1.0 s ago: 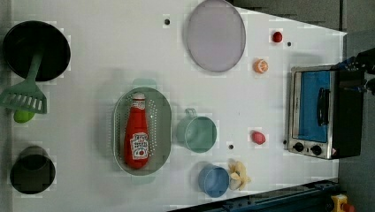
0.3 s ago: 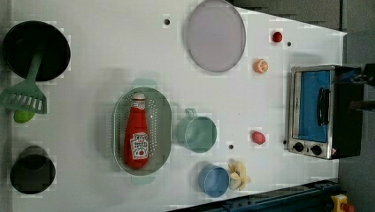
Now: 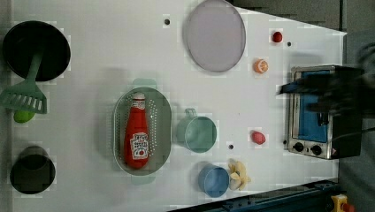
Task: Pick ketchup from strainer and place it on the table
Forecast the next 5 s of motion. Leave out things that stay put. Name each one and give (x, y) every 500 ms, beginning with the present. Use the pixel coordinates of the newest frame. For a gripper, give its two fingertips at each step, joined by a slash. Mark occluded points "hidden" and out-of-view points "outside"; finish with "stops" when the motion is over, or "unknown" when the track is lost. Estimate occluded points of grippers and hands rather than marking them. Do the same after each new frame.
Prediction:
red ketchup bottle: (137, 135) (137, 135) (137, 135) (137, 135) (137, 135) (137, 134) (154, 122) (183, 101) (212, 80) (258, 81) (303, 82)
robot gripper: (278, 92)/(306, 108) (182, 144)/(213, 142) (141, 158)/(152, 161) (131, 155)/(147, 156) (125, 146)/(146, 146) (126, 144)/(145, 144) (142, 133)/(160, 133) (169, 113)/(189, 113) (197, 93)/(218, 93) (245, 89)/(264, 93) (293, 86)/(310, 94)

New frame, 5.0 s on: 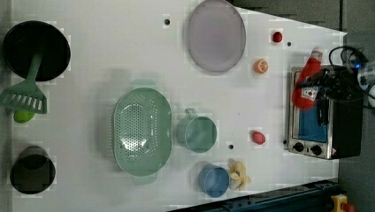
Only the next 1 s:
red ketchup bottle: (307, 82) (280, 94) (251, 100)
robot gripper: (296, 86)/(314, 94) (272, 97)/(287, 104) (246, 101)/(259, 106)

